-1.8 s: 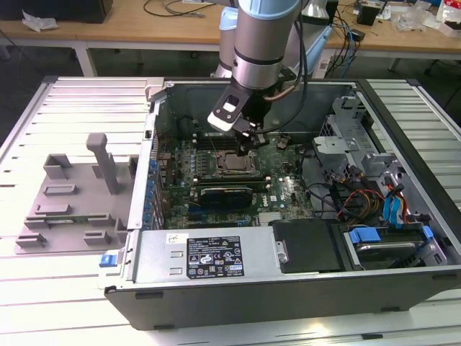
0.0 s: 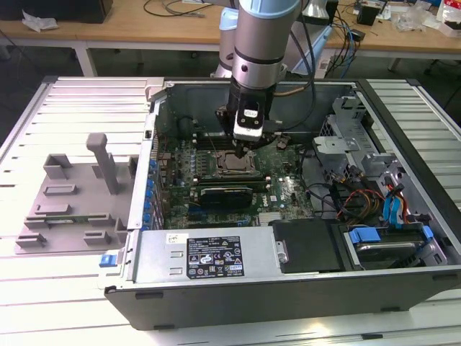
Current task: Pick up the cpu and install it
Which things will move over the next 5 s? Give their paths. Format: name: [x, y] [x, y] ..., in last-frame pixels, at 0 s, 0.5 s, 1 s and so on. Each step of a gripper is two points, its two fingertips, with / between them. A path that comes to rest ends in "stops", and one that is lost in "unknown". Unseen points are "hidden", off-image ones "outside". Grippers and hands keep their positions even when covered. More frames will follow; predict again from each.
gripper: [241, 156]/[241, 156] [241, 157]/[241, 157] [241, 157]/[241, 157] [241, 158]/[241, 158] [242, 159]/[242, 159] [244, 160]/[244, 160] [235, 161]/[234, 161] [226, 163]/[226, 163] [223, 165]/[223, 165] stops

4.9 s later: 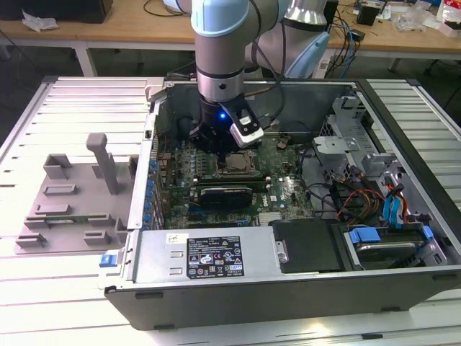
gripper: [222, 165]/[222, 165] [222, 165]/[222, 165] [223, 162]/[222, 162] [223, 163]/[223, 163] [223, 164]/[223, 164] [223, 166]/[223, 166] [223, 166]/[223, 166] [223, 162]/[223, 163] [224, 159]/[224, 159] [231, 158]/[230, 159] [237, 158]/[236, 158]

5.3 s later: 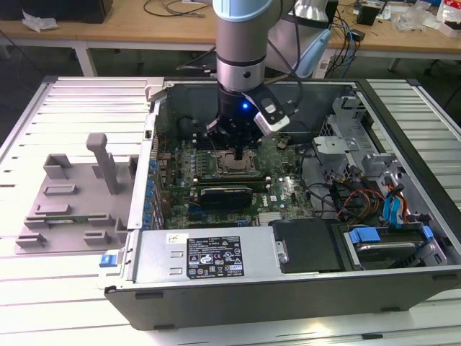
gripper: [238, 158]/[238, 158] [240, 158]/[239, 158] [240, 156]/[240, 156] [240, 154]/[240, 154] [239, 152]/[239, 152] [239, 152]/[239, 152] [239, 152]/[239, 152] [239, 152]/[239, 152] [230, 152]/[230, 152] [217, 152]/[216, 152] [213, 151]/[213, 151]

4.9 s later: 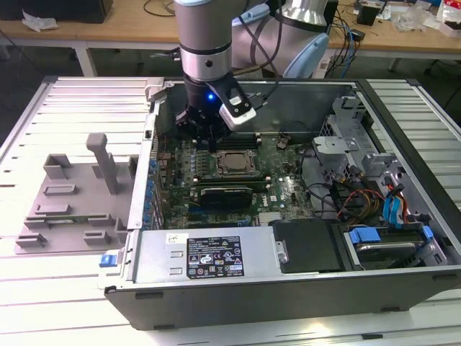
metal CPU socket lever: [212, 143] [212, 143] [212, 143] [212, 143] [212, 143] [212, 143] [212, 143] [215, 141] [220, 141] [229, 144] [230, 144]
gripper: [213, 152]/[213, 152] [213, 150]/[213, 150] [213, 144]/[213, 144] [209, 143]/[209, 143] [206, 139]/[206, 139] [202, 129]/[201, 129] [200, 129]/[200, 129] [202, 131]/[202, 131] [213, 131]/[213, 131] [224, 131]/[224, 131] [224, 132]/[224, 132]

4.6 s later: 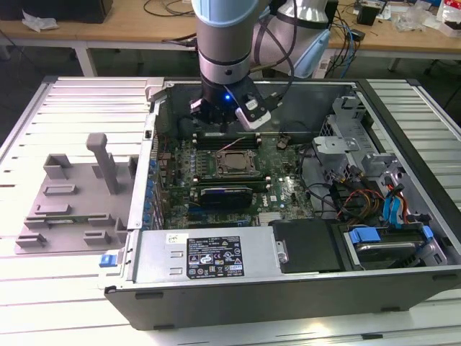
gripper: [224, 131]/[224, 131] [225, 133]/[225, 133] [227, 138]/[227, 138] [230, 142]/[230, 142] [231, 142]/[230, 142] [232, 144]/[232, 144] [233, 144]/[233, 144] stops

